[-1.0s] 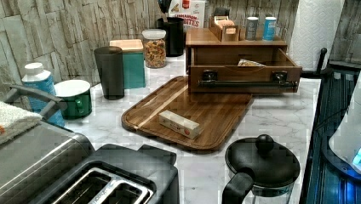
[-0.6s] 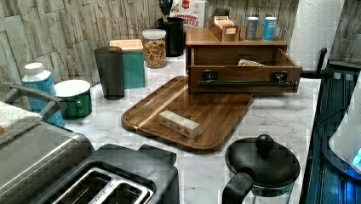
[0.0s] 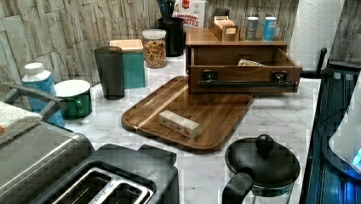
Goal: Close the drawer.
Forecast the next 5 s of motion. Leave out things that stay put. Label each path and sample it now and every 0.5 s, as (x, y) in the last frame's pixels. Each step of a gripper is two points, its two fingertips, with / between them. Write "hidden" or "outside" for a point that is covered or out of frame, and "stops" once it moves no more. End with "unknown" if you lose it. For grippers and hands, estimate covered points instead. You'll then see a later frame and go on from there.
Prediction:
wooden drawer with black handle: (241, 70) (241, 70) (241, 70) (241, 70) (241, 70) (241, 70) (241, 70) (241, 69) (239, 66) (237, 61) (235, 56)
robot gripper: (166, 21)/(169, 21) (163, 37)/(166, 36) (165, 57)/(169, 55) (181, 71)/(184, 69) (203, 87)/(206, 85) (228, 105)/(230, 102) (250, 107)/(252, 104) (246, 93)/(247, 90) (239, 88)/(240, 86) (235, 80)/(237, 78) (232, 72)/(234, 70)

